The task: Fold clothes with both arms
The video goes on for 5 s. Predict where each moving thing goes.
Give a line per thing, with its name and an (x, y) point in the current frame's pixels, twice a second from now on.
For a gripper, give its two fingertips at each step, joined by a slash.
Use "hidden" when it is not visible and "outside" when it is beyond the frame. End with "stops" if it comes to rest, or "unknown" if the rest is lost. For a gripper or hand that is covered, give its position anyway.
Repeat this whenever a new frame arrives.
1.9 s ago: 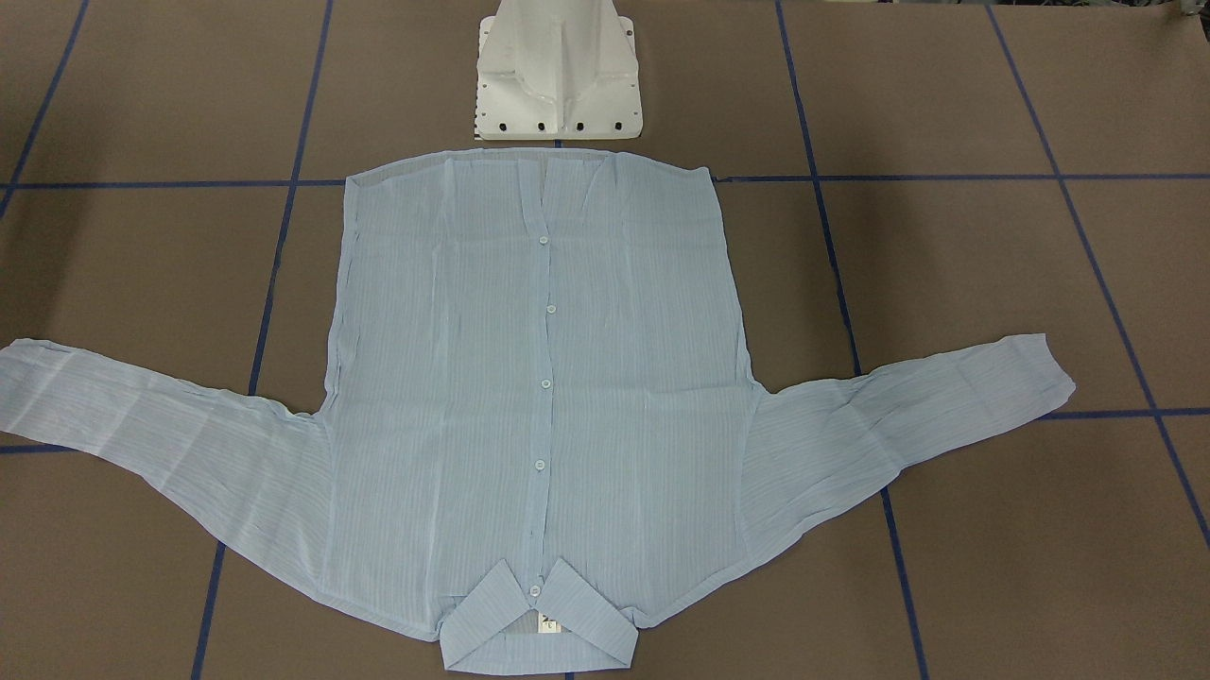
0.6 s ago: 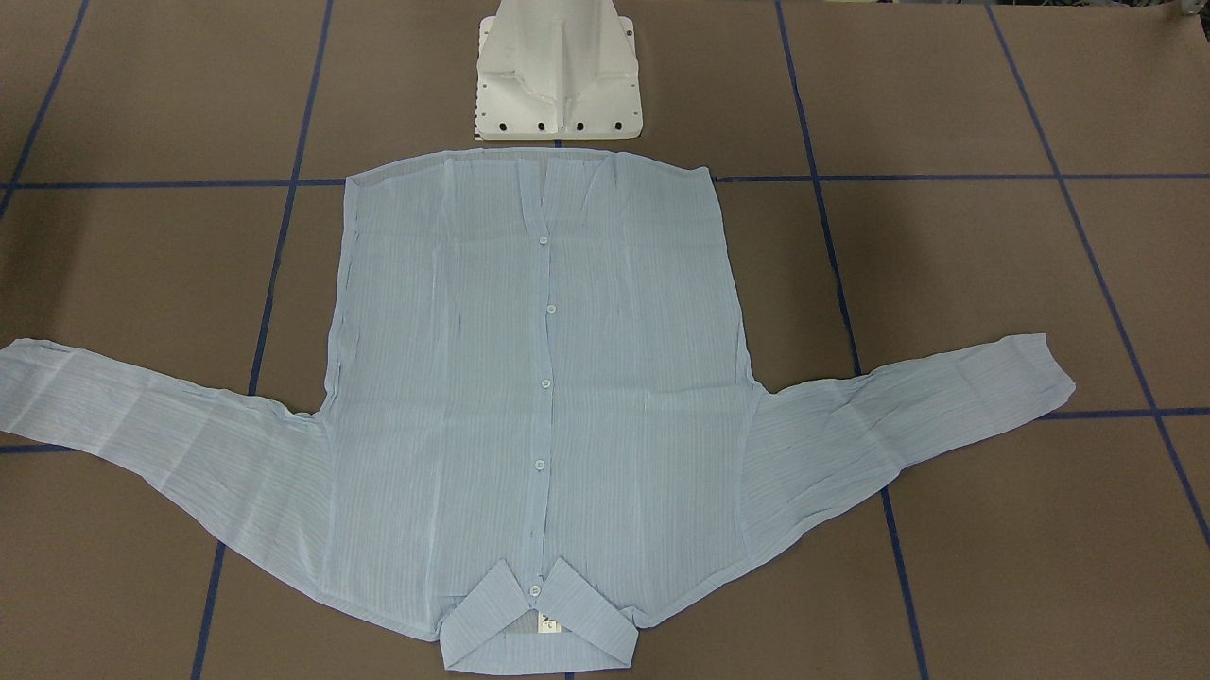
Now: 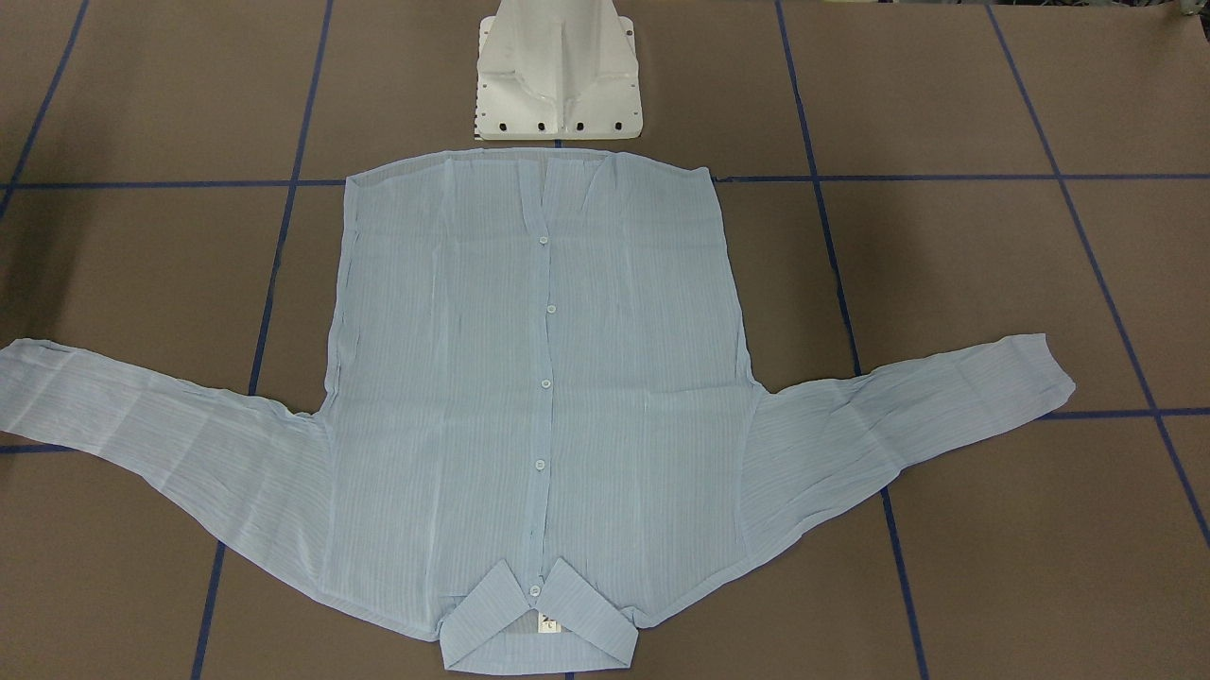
robot's right gripper: outside outside (24, 351)/outside (29, 357)/outside (28, 358)/outside (28, 358)/outside (23, 359)/outside (15, 360)/outside (18, 360)/outside (17, 359)/(2, 359) (5, 359)/(5, 359)

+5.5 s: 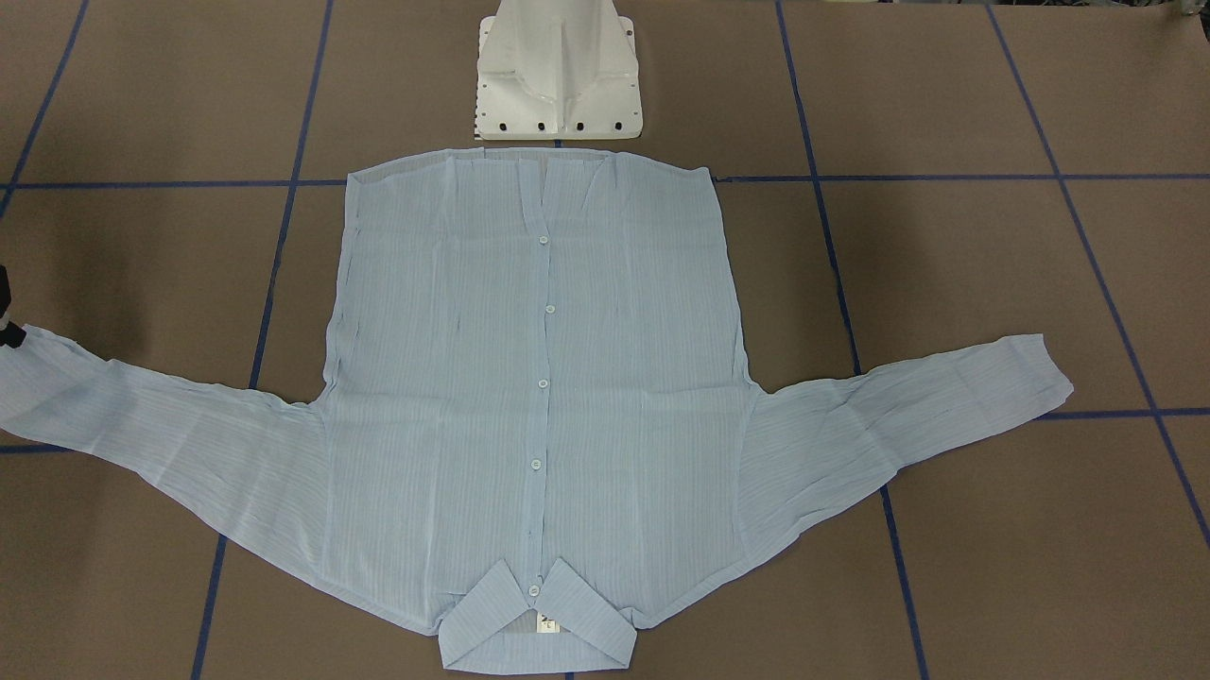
light blue button-up shirt: (533, 404) (550, 405) (566, 406) (579, 406) stops
robot's left gripper: outside outside outside outside outside outside outside outside (1199, 357)/(1139, 356) (1100, 352)/(1056, 361) (1062, 350)/(1022, 362)
robot's right gripper: (20, 343)/(19, 343) (168, 347)/(168, 347) (410, 395)/(409, 395) (543, 405)/(542, 405) (593, 417)/(592, 417) (632, 442)/(631, 442) (684, 426)/(652, 443) (689, 391)/(616, 418) (585, 379)/(505, 401) (446, 372)/(364, 393) (420, 370)/(338, 390)

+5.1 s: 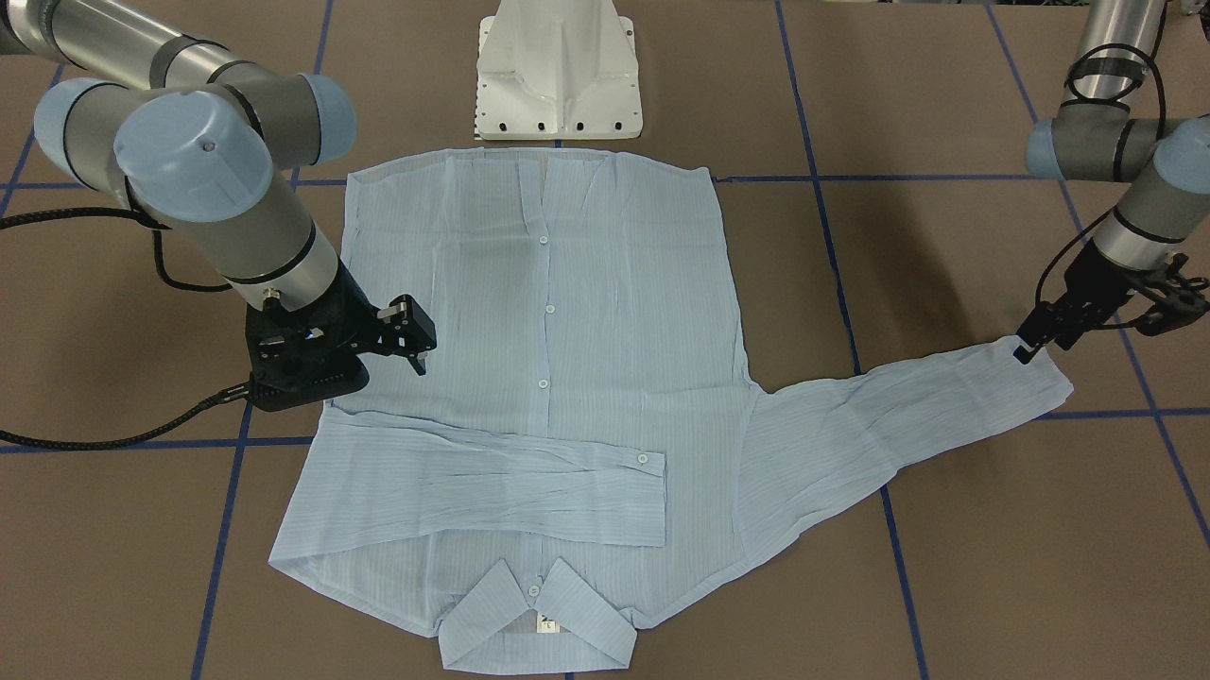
light blue button-up shirt: (579, 406) (579, 406) (579, 406) (579, 406) (579, 406) (579, 405) (579, 404) (574, 405) (564, 406) (547, 405) (539, 403)
robot's left gripper: (1059, 349)/(1019, 361) (1056, 342)/(1021, 352) (1050, 335)/(1018, 344) (1041, 335)/(1012, 343) (1033, 339)/(1020, 342) (1027, 339)/(1026, 339) (1019, 311)/(1018, 311) (1007, 325)/(1007, 325) (854, 357)/(853, 357) (671, 320)/(670, 320) (558, 300)/(557, 300)
robot's right gripper: (419, 370)/(337, 390) (419, 370)/(337, 390) (417, 371)/(335, 390) (414, 371)/(333, 391) (416, 370)/(334, 390) (414, 371)/(332, 390) (383, 368)/(300, 382) (321, 346)/(236, 354) (217, 345)/(128, 356) (152, 343)/(61, 355) (142, 342)/(52, 355)

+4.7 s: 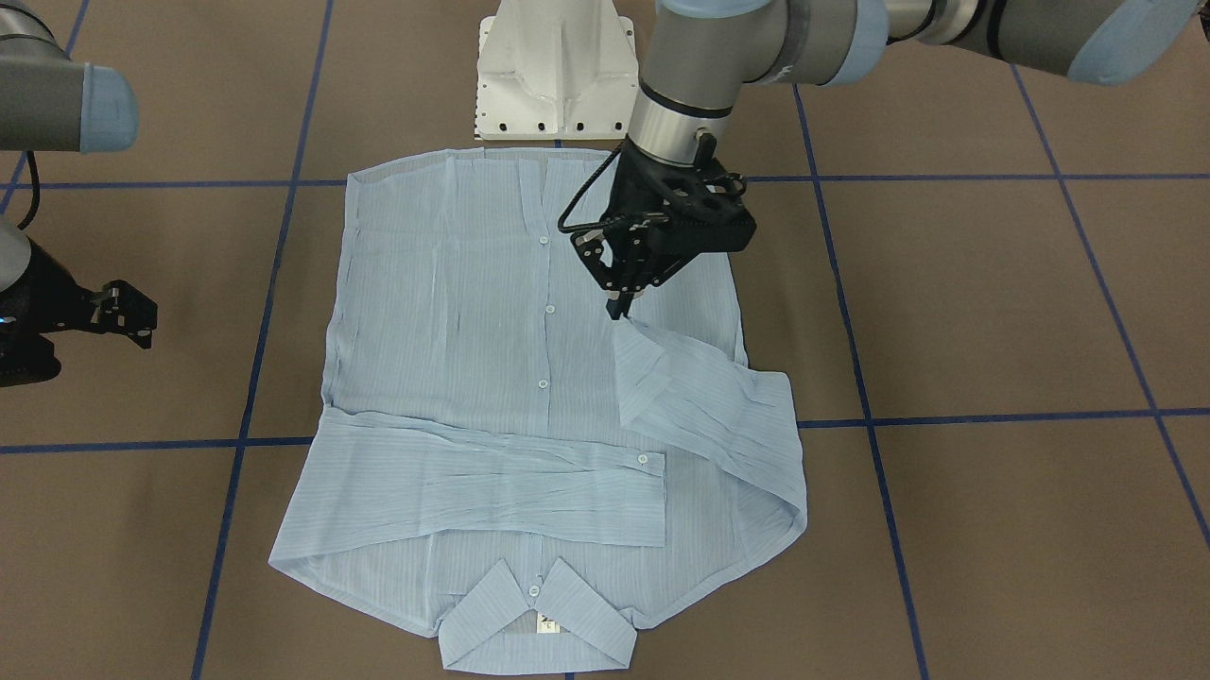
robot's left gripper: (618, 316)/(617, 316) (535, 298)/(534, 298) (512, 305)/(511, 305) (505, 307)/(504, 307) (591, 291)/(590, 291) (622, 272)/(621, 272) (646, 271)/(646, 271) (670, 284)/(669, 284) (652, 304)/(652, 305) (573, 334)/(573, 334) (513, 355)/(513, 355)

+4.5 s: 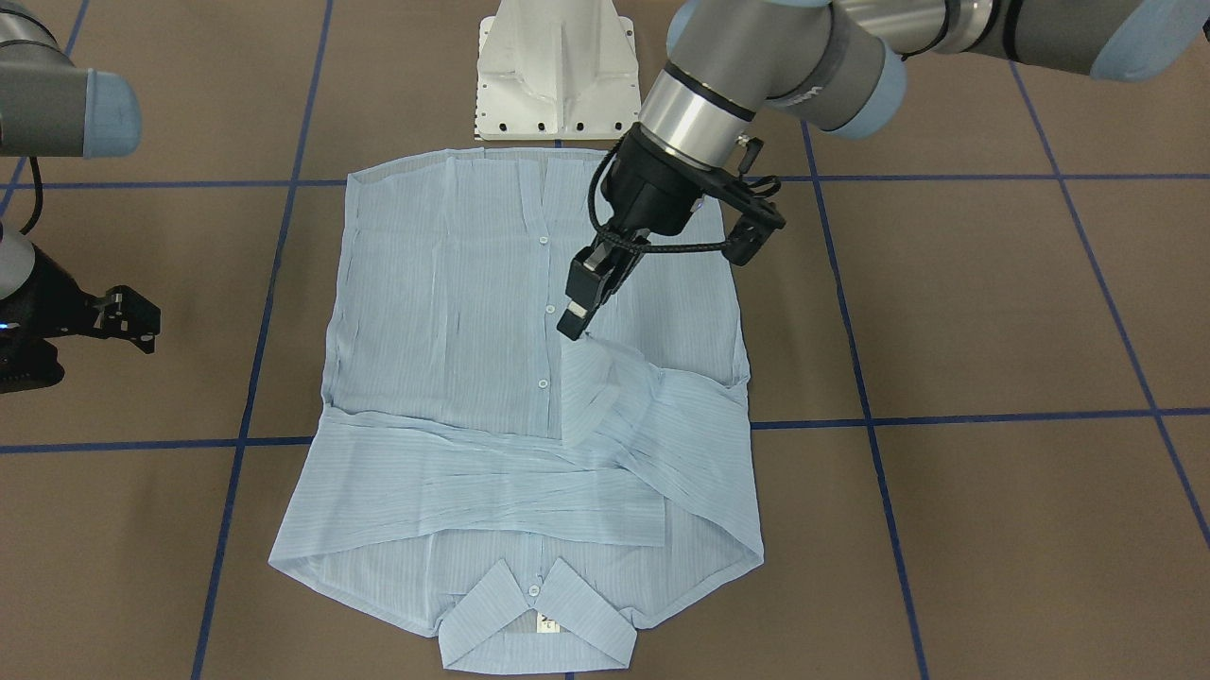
robot's left gripper: (566, 336)/(566, 336) (509, 356)/(508, 356) (475, 367)/(474, 367) (444, 351)/(443, 351) (438, 341)/(419, 341) (478, 342)/(414, 337) (523, 299)/(457, 290) (604, 237)/(534, 227) (636, 230)/(567, 222) (660, 228)/(592, 219) (669, 229)/(602, 221)
robot's right gripper: (148, 346)/(57, 359) (147, 346)/(56, 359) (147, 347)/(56, 358) (145, 349)/(55, 360) (144, 350)/(54, 361) (148, 349)/(58, 361) (183, 344)/(99, 356) (271, 286)/(204, 297) (367, 224)/(306, 228) (399, 191)/(342, 191) (376, 186)/(322, 185)

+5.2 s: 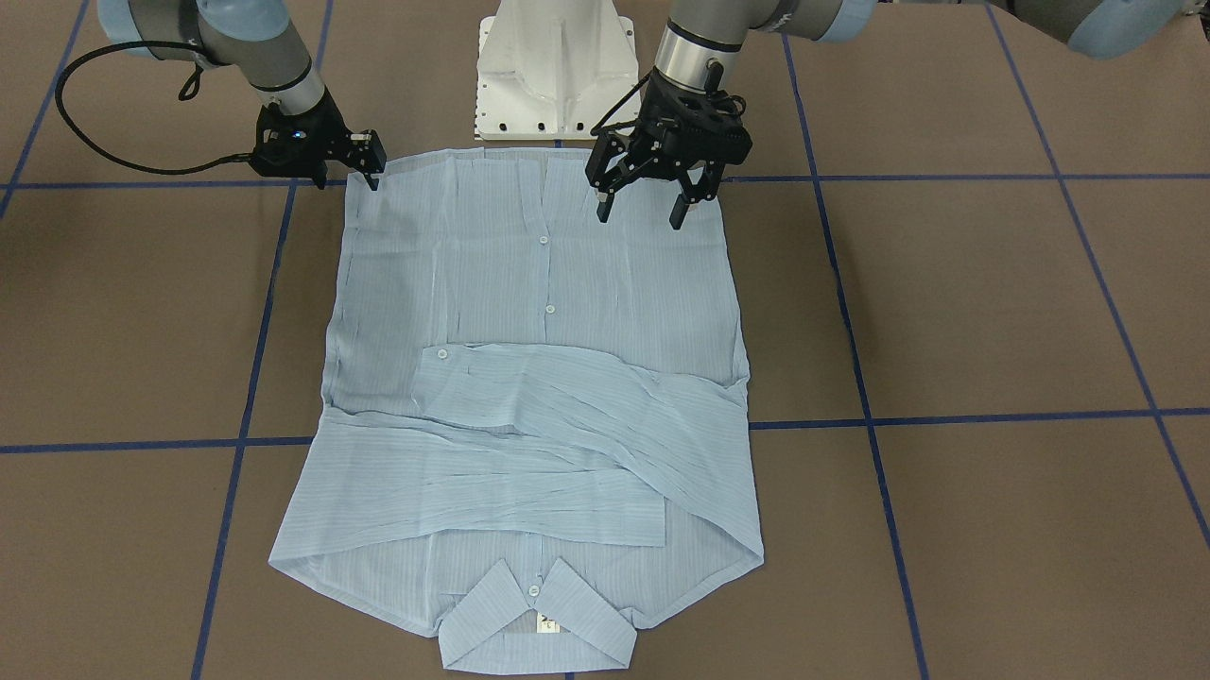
robot's left gripper: (670, 229)/(603, 221) (670, 229)/(603, 222) (670, 229)/(603, 221) (670, 228)/(603, 221) (671, 229)/(605, 222) (674, 229)/(608, 222) (674, 229)/(608, 223) (680, 231)/(617, 226) (725, 225)/(666, 227) (730, 197)/(677, 203) (713, 178)/(667, 185)
robot's right gripper: (375, 188)/(326, 187) (373, 190)/(333, 189) (372, 188)/(340, 187) (371, 187)/(342, 186) (366, 186)/(344, 186) (361, 188)/(342, 187) (357, 188)/(345, 187) (349, 188)/(349, 188) stops

